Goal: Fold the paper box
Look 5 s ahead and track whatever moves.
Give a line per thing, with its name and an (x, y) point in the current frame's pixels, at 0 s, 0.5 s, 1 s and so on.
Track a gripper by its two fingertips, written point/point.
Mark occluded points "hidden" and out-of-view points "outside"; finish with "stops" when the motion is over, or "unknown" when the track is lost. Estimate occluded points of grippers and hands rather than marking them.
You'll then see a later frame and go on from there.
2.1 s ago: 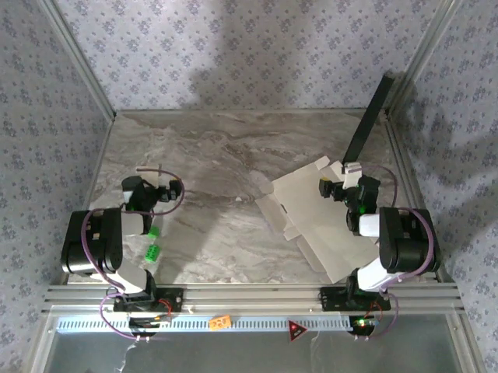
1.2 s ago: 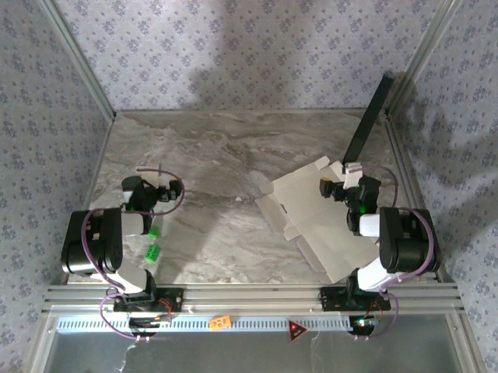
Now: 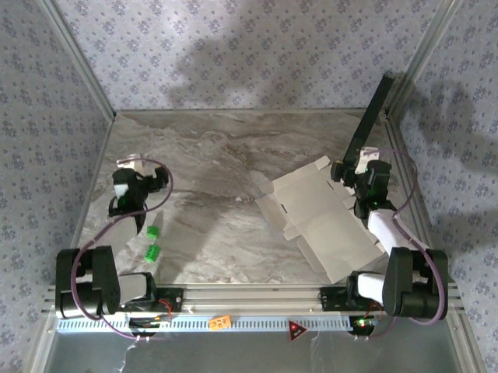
white and purple paper box: (321, 217) (321, 217) (321, 217) (321, 217) (321, 217) (321, 217) (313, 216) (302, 214) (290, 213) (272, 211) (251, 208)
robot's left gripper: (132, 172)/(159, 167) (182, 186)/(203, 181) (228, 214)/(244, 209) (261, 215)/(271, 211) (262, 217)/(265, 216) (234, 198)/(236, 198) (239, 206)/(250, 202) (266, 213)/(271, 211) (255, 200)/(256, 200) (215, 186)/(216, 186) (206, 181)/(208, 180)
robot's right gripper: (338, 163)/(365, 166) (324, 188)/(347, 196) (306, 212)/(330, 220) (305, 216)/(329, 223) (302, 218)/(327, 224) (273, 219)/(297, 222) (262, 206)/(286, 208) (296, 199)/(320, 206) (301, 201)/(326, 208) (284, 201)/(308, 205) (259, 196)/(282, 197)

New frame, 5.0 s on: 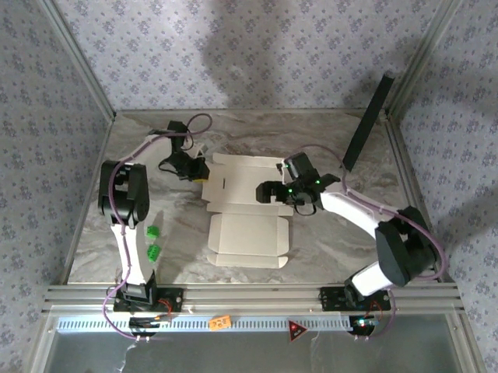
robot's left gripper: (206, 181)/(208, 180) (200, 186)/(205, 185) (206, 183)/(208, 182) (200, 185)/(202, 184) (189, 186)/(200, 182) (200, 209)/(213, 203) (204, 210)/(216, 204) (206, 210)/(215, 204) (210, 210)/(217, 205) (217, 203)/(223, 200) (223, 207)/(227, 205)
robot's right gripper: (259, 196)/(282, 198) (241, 194)/(261, 196) (238, 197)/(257, 199) (236, 197)/(256, 200) (231, 197)/(248, 201) (232, 202)/(250, 204) (232, 202)/(250, 204) (232, 202)/(250, 204) (232, 202)/(250, 204) (237, 205)/(247, 206) (241, 207)/(245, 208)

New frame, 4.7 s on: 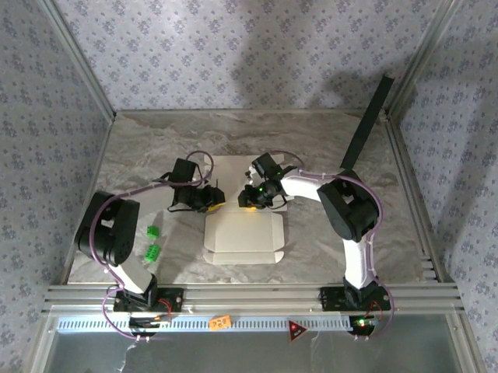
robot's left gripper: (220, 205)/(225, 202) (224, 208)/(227, 207) (232, 208)/(236, 207) (213, 170)/(224, 166) (210, 159)/(221, 153) (210, 159)/(222, 154) (211, 164)/(221, 159) (223, 162)/(231, 158) (230, 165)/(237, 161) (230, 165)/(237, 161) (206, 145)/(218, 141)
robot's right gripper: (240, 206)/(245, 207) (241, 207)/(246, 208) (252, 206)/(256, 207) (245, 171)/(255, 173) (241, 160)/(250, 164) (242, 160)/(251, 164) (241, 160)/(250, 164) (241, 160)/(250, 164) (241, 160)/(250, 164) (242, 160)/(251, 164) (248, 155)/(256, 159)

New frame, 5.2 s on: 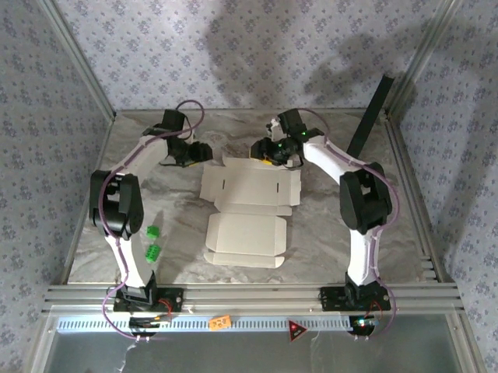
white and purple paper box: (249, 210) (249, 210) (249, 211) (252, 191) (249, 188) (252, 215) (252, 227) (251, 226) (250, 224) (248, 185) (255, 185)
robot's left gripper: (198, 162)/(210, 158) (200, 178)/(210, 174) (208, 181)/(211, 180) (210, 158)/(211, 158) (211, 157)/(211, 157) (202, 185)/(202, 186) (202, 190)/(202, 191) (202, 190)/(202, 191) (201, 187)/(201, 192) (192, 155)/(201, 166) (193, 174)/(202, 170)
robot's right gripper: (251, 157)/(260, 160) (261, 178)/(271, 182) (265, 178)/(275, 181) (281, 166)/(294, 165) (292, 159)/(305, 150) (278, 182)/(288, 158) (269, 205)/(271, 191) (271, 205)/(272, 199) (271, 201)/(271, 200) (280, 169)/(280, 169) (279, 182)/(279, 182)

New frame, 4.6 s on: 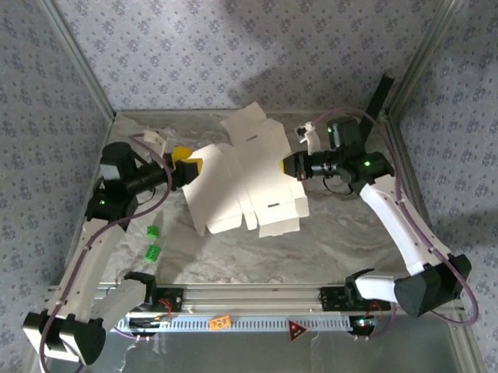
white and purple paper box: (247, 176) (257, 187) (267, 198) (272, 205) (270, 205) (269, 205) (269, 208) (270, 213) (270, 215) (269, 212) (267, 208)
robot's left gripper: (191, 152)/(201, 160) (195, 180)/(204, 174) (204, 188)/(212, 181) (213, 197)/(221, 192) (232, 213)/(237, 210) (233, 214)/(238, 211) (233, 213)/(238, 209) (231, 182)/(241, 182) (225, 163)/(236, 169) (230, 171)/(235, 174) (237, 169)/(238, 169)
robot's right gripper: (280, 166)/(281, 166) (282, 183)/(282, 184) (296, 189)/(297, 189) (309, 187)/(309, 187) (297, 185)/(298, 184) (286, 185)/(287, 185) (283, 186)/(284, 186) (282, 185)/(283, 184) (281, 186)/(282, 185) (281, 186)/(282, 185) (283, 177)/(283, 177)

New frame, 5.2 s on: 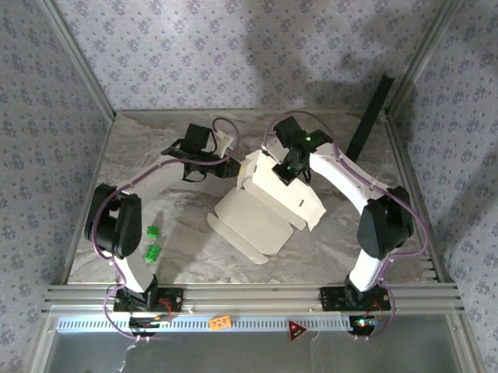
white and purple paper box: (267, 207) (265, 208) (263, 210) (260, 211) (256, 211) (256, 213) (257, 214) stops
robot's left gripper: (241, 169)/(242, 169) (242, 174)/(243, 174) (240, 177)/(240, 178) (238, 181)/(238, 181) (238, 181)/(238, 181) (238, 181)/(238, 181) (239, 181)/(239, 181) (239, 182)/(240, 182) (237, 187)/(240, 188) (236, 177)/(244, 179) (240, 160)/(249, 161)
robot's right gripper: (283, 174)/(284, 174) (282, 177)/(283, 176) (279, 179)/(280, 179) (276, 183)/(279, 180) (265, 181)/(274, 173) (268, 157)/(270, 156) (257, 167)/(258, 167) (256, 173)/(264, 172) stops

